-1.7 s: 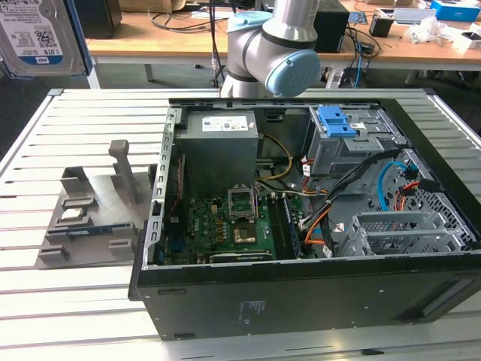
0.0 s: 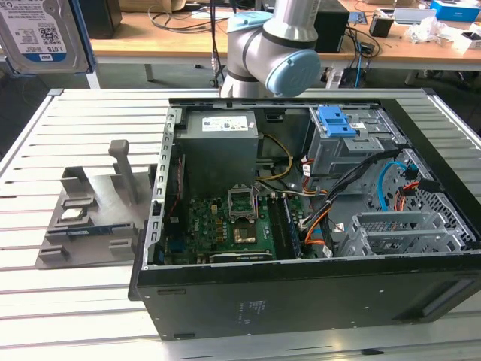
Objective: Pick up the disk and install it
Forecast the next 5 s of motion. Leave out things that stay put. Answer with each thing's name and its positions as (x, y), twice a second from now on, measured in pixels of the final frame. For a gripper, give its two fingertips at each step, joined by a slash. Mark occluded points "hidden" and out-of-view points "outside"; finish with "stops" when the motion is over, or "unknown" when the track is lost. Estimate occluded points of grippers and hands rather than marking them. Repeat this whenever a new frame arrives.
hard disk in blue caddy: (36, 17) (48, 17) (61, 17) (71, 16) (83, 16) (94, 15) (103, 15) (113, 15) (124, 14) (138, 14) (148, 14)

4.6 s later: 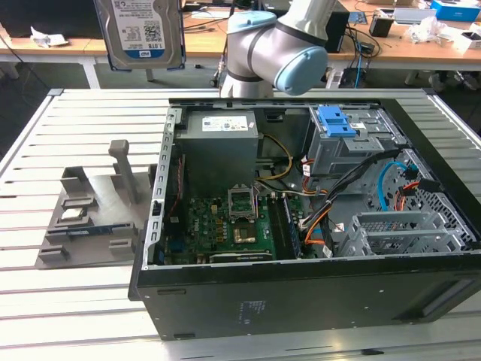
hard disk in blue caddy: (141, 14) (150, 14) (159, 13) (168, 13) (180, 13) (190, 12) (199, 12) (213, 11) (225, 11) (239, 10) (253, 10)

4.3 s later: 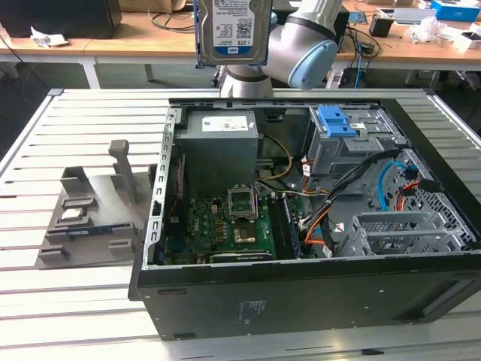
hard disk in blue caddy: (233, 11) (248, 10) (262, 10) (277, 10) (289, 10) (299, 10) (309, 9) (318, 9) (329, 9) (338, 9) (347, 9)

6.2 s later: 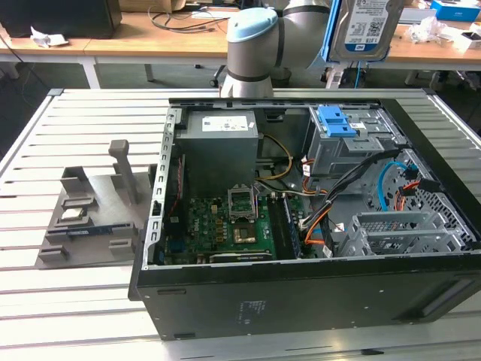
hard disk in blue caddy: (366, 9) (368, 11) (370, 13) (373, 14) (374, 16) (376, 18) (378, 20) (379, 21) (380, 23) stops

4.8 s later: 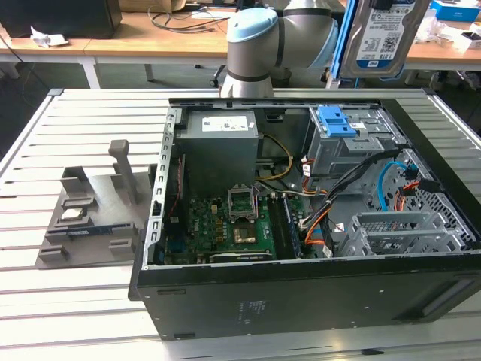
hard disk in blue caddy: (381, 25) (382, 26) (382, 27) (383, 28) (384, 29) (386, 30) (387, 32) (388, 33) (388, 34) (390, 36) (392, 37)
robot gripper: (381, 9)/(377, 3) (382, 10)/(378, 4) (383, 11)/(379, 5) (384, 13)/(380, 7) (385, 14)/(381, 8) (386, 15)/(382, 9) (387, 16)/(383, 10) (389, 18)/(384, 11) (390, 19)/(385, 13) (391, 21)/(387, 14) (393, 22)/(388, 15)

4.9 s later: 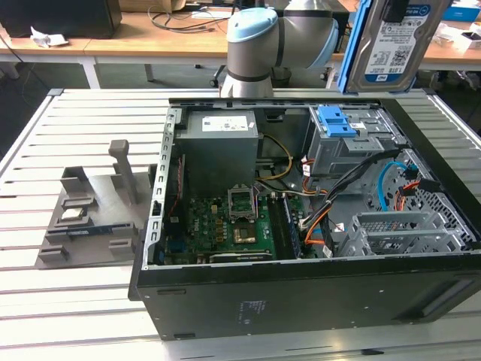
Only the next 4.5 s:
hard disk in blue caddy: (392, 37) (393, 39) (394, 41) (397, 43) (399, 45) (401, 47) (404, 52) (410, 58) (416, 66) (422, 72)
robot gripper: (392, 22)/(388, 15) (394, 24)/(390, 17) (396, 25)/(391, 18) (398, 28)/(394, 21) (400, 30)/(396, 23) (402, 32)/(398, 26) (406, 36)/(401, 29) (413, 42)/(407, 35) (421, 50)/(415, 42) (427, 56)/(421, 48)

